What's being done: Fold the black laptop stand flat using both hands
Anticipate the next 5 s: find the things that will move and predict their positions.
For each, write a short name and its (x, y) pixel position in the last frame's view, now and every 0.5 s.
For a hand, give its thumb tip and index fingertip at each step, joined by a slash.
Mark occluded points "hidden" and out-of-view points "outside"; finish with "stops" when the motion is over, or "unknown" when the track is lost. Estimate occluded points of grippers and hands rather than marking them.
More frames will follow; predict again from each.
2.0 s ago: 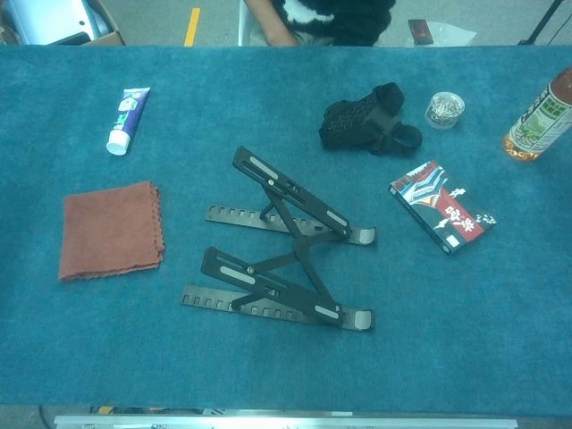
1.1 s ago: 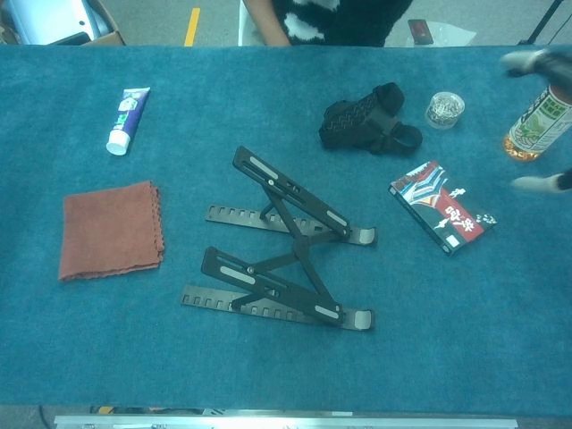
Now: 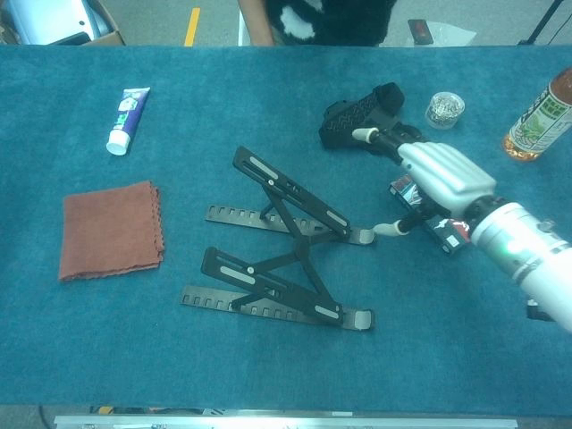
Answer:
black laptop stand: (279, 247) (279, 247) (271, 242) (272, 227) (272, 223) (272, 223) (272, 223) (268, 207) (268, 184) stops
right robot hand: (374, 229)/(354, 134) (346, 239)/(323, 147) (321, 235)/(297, 146) (318, 199)/(297, 111) (327, 224)/(300, 127) (334, 267)/(301, 166) (321, 285)/(281, 190) (319, 261)/(284, 167) (326, 210)/(299, 115) (333, 200)/(309, 104) (305, 203)/(280, 88)

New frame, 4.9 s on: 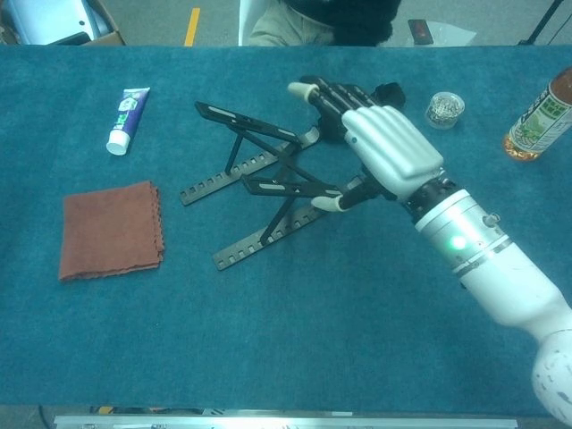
black laptop stand: (271, 181) (271, 181) (274, 171) (288, 157) (299, 152) stops
right robot hand: (313, 202)/(290, 87) (276, 206)/(242, 93) (281, 166)/(255, 72) (337, 138)/(324, 45) (378, 125)/(376, 32) (359, 129)/(352, 28) (317, 147)/(292, 36) (297, 196)/(263, 106) (308, 225)/(278, 152) (308, 224)/(282, 152) (261, 198)/(235, 120)

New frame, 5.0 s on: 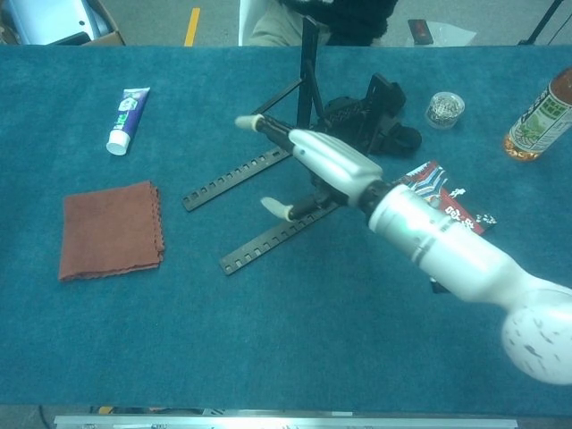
black laptop stand: (299, 154) (299, 154) (299, 154) (301, 153) (300, 153) (299, 154) (299, 154) (296, 157) (276, 179) (272, 198) (272, 198)
right robot hand: (263, 200)/(237, 122) (237, 174)/(216, 99) (235, 163)/(221, 94) (255, 164)/(246, 102) (255, 157)/(238, 80) (282, 140)/(256, 41) (343, 133)/(320, 15) (334, 173)/(314, 54) (277, 223)/(242, 101) (281, 230)/(241, 107) (334, 225)/(293, 121)

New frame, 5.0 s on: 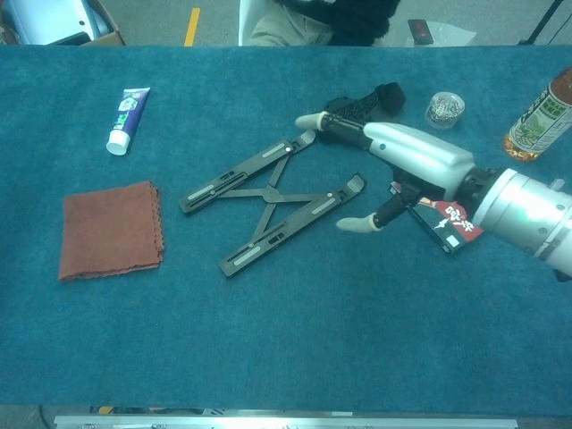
black laptop stand: (272, 198) (272, 198) (272, 198) (272, 198) (272, 198) (272, 198) (266, 194) (261, 186) stops
left robot hand: outside (1, 164)/(27, 81) (68, 182)/(108, 117) (94, 176)/(131, 117) (59, 144)/(89, 69) (30, 134)/(57, 47) (8, 127)/(34, 33) (2, 128)/(26, 33) (2, 132)/(26, 36) (1, 134)/(21, 37) (0, 135)/(20, 38)
right robot hand: (338, 224)/(297, 122) (380, 232)/(331, 146) (377, 236)/(323, 154) (363, 235)/(310, 156) (313, 255)/(257, 183) (277, 259)/(219, 193) (240, 254)/(185, 190) (228, 243)/(179, 174) (256, 191)/(222, 120) (269, 172)/(242, 107) (276, 175)/(250, 114)

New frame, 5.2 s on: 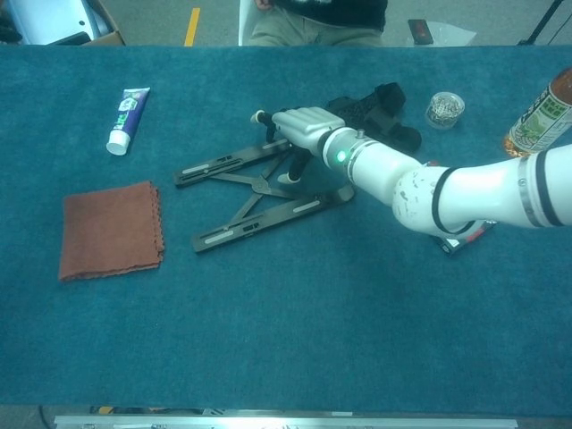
black laptop stand: (263, 188) (264, 218) (265, 229) (265, 229) (267, 226) (273, 218) (278, 212) stops
left robot hand: (0, 135)/(21, 38) (2, 138)/(29, 43) (2, 139)/(23, 44) (0, 139)/(10, 42) (0, 139)/(5, 39) (0, 142)/(6, 43) (9, 157)/(27, 64) (30, 189)/(76, 108) (97, 220)/(142, 147) (143, 234)/(182, 165) (173, 242)/(209, 175)
right robot hand: (279, 179)/(252, 119) (296, 204)/(264, 142) (279, 210)/(245, 146) (236, 204)/(203, 138) (226, 201)/(193, 137) (241, 184)/(209, 121) (269, 168)/(238, 99) (292, 162)/(266, 86) (334, 186)/(309, 114) (333, 199)/(306, 132) (329, 205)/(301, 140)

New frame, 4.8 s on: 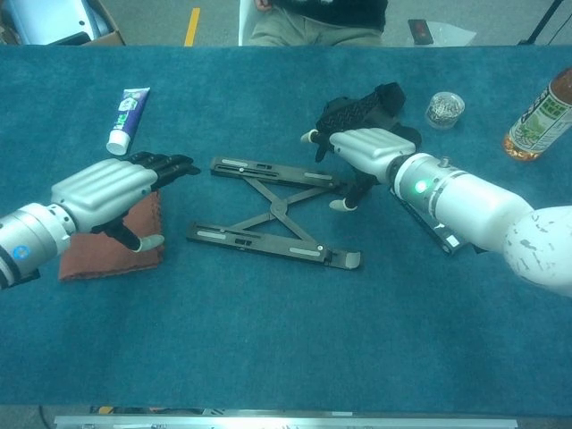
black laptop stand: (278, 212) (278, 212) (278, 212) (278, 212) (277, 214) (275, 216) (274, 216) (272, 218) (271, 224) (272, 229) (273, 231)
left robot hand: (163, 239)/(199, 171) (188, 248)/(223, 181) (203, 251)/(237, 184) (210, 250)/(243, 185) (214, 250)/(246, 186) (217, 248)/(248, 184) (220, 243)/(250, 178) (223, 238)/(253, 173) (225, 235)/(254, 169) (213, 225)/(242, 160) (160, 186)/(181, 113)
right robot hand: (331, 205)/(302, 139) (327, 207)/(299, 142) (323, 210)/(295, 146) (321, 212)/(293, 149) (321, 214)/(292, 152) (319, 217)/(291, 154) (315, 223)/(285, 159) (306, 235)/(274, 171) (299, 249)/(264, 184) (307, 237)/(272, 168) (355, 184)/(328, 103)

